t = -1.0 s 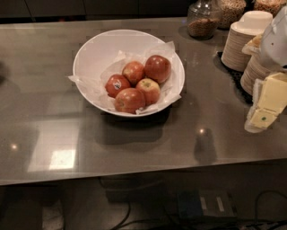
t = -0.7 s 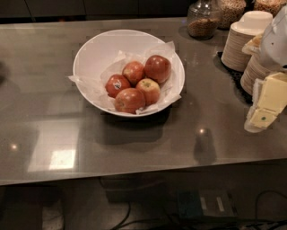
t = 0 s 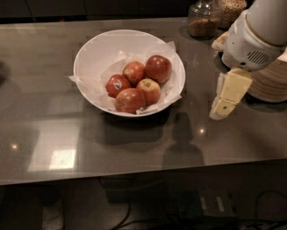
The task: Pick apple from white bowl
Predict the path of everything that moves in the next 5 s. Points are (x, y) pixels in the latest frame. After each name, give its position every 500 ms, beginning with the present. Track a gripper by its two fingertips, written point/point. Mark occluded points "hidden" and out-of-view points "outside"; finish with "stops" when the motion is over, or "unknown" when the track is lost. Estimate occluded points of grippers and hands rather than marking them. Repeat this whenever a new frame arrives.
robot gripper with yellow fingers: (216, 117)/(213, 46) (199, 115)/(196, 44) (182, 112)/(178, 43) (165, 107)/(161, 46) (147, 94)/(144, 59) (142, 93)/(138, 61) (138, 98)/(134, 67) (134, 105)/(130, 76) (130, 113)/(126, 84) (129, 113)/(125, 87) (129, 113)/(125, 88)

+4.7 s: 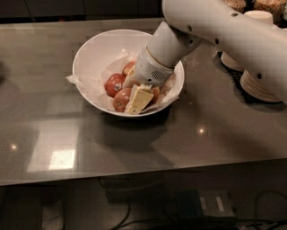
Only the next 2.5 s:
large red apple: (128, 100) (127, 100) (128, 100) (128, 98) (131, 90) (134, 83)
robot gripper with yellow fingers: (129, 114)/(125, 88) (129, 113)/(125, 89) (129, 113)/(125, 89) (129, 111)/(125, 86) (133, 102)/(129, 77) (137, 95)/(132, 70)

